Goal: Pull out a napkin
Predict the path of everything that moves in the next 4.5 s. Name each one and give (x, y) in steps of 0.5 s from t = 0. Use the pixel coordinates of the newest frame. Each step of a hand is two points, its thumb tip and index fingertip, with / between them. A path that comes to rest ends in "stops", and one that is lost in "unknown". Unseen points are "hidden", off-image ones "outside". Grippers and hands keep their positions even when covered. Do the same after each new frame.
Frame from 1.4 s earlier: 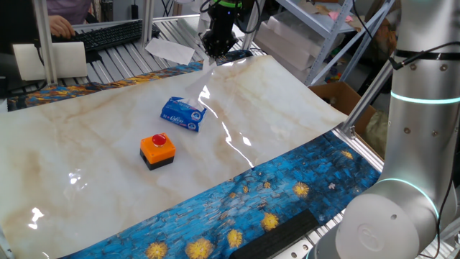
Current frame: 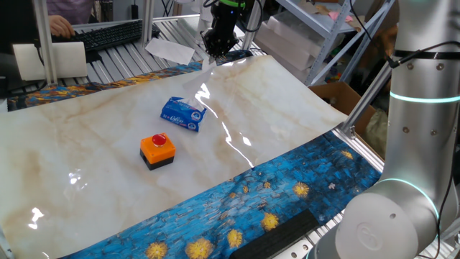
human hand: (74, 35)/(69, 38) (73, 34)/(68, 38) (73, 35)/(68, 38) (74, 35)/(69, 38) (75, 35)/(70, 38) (75, 35)/(70, 38) (75, 35)/(70, 38) (100, 23)/(100, 27) (128, 13)/(131, 19) (137, 18)/(137, 27)

